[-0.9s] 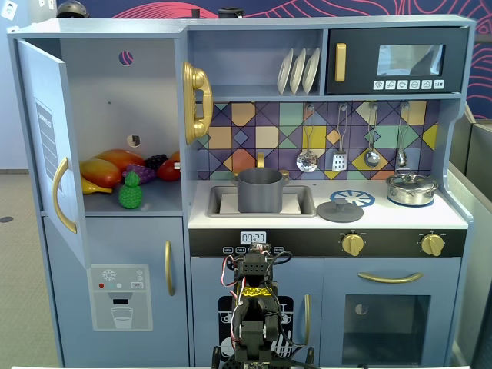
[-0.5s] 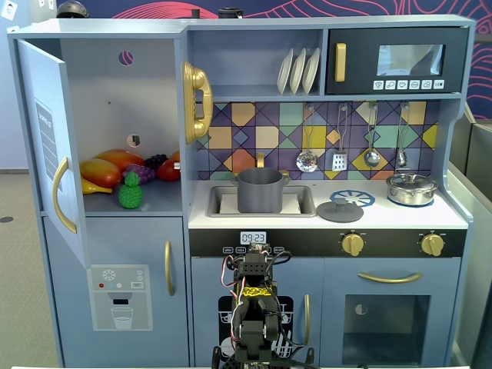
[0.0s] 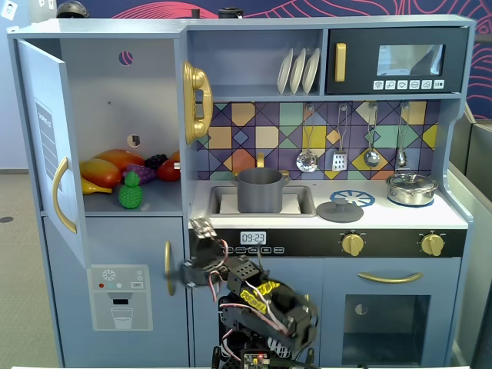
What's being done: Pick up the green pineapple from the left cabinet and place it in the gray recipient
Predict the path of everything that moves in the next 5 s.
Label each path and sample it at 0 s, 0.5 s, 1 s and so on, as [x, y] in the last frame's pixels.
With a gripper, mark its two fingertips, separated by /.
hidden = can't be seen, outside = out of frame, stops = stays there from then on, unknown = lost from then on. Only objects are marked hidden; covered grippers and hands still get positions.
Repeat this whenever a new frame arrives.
green toy pineapple: [131, 191] [131, 191] [131, 191] [131, 191] [128, 191] [151, 175] [234, 145] hidden hidden hidden [259, 191]
black robot gripper: [164, 274]/[168, 272] [127, 228]/[129, 225] [121, 207]/[126, 204] [120, 205]/[151, 194] [110, 195]/[136, 191] [134, 175]/[161, 171] [224, 142]/[250, 148] [243, 152]/[269, 153] [234, 163]/[268, 162] [242, 203]/[263, 202] [249, 243]/[259, 243]

